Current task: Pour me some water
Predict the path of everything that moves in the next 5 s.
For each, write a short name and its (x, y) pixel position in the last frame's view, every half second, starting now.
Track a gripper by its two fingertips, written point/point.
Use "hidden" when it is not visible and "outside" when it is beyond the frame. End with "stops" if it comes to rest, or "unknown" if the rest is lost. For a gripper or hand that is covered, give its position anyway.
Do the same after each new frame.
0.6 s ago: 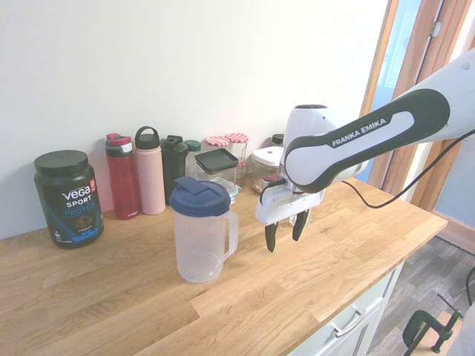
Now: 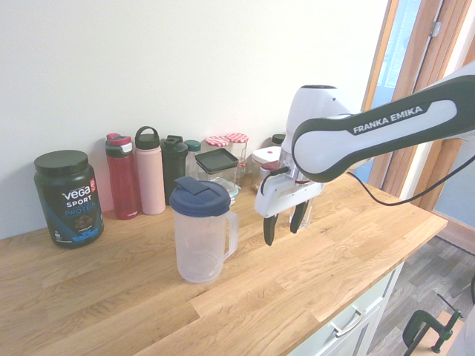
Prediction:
clear pitcher with blue lid: (202, 231) (202, 231) (202, 231) (202, 231) (202, 230) (216, 226) (258, 213) (342, 207) (381, 190) (369, 179) (363, 177)
white gripper with black fingers: (269, 245)/(293, 233) (249, 246)/(273, 233) (229, 247)/(253, 232) (217, 244)/(238, 231) (220, 240)/(235, 231) (237, 234)/(247, 227) (281, 219)/(290, 213) (368, 208)/(372, 202) (406, 188)/(407, 182) (390, 171)/(391, 167) (381, 167)/(383, 163)

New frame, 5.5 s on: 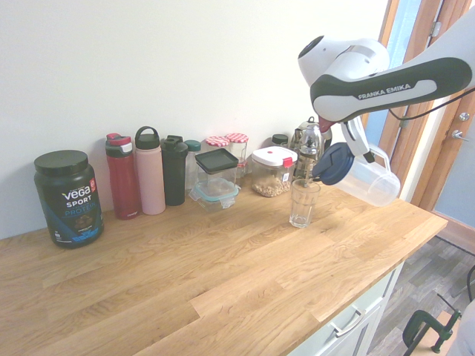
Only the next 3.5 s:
clear pitcher with blue lid: (358, 175) (359, 176) (363, 179) (330, 198) (269, 214) (219, 227) (208, 233) (206, 236)
white gripper with black fingers: (372, 162)/(373, 159) (373, 164)/(375, 161) (383, 168)/(384, 163) (354, 192)/(358, 186) (293, 214)/(299, 208) (239, 232)/(248, 226) (227, 240)/(238, 232) (225, 245)/(238, 234)

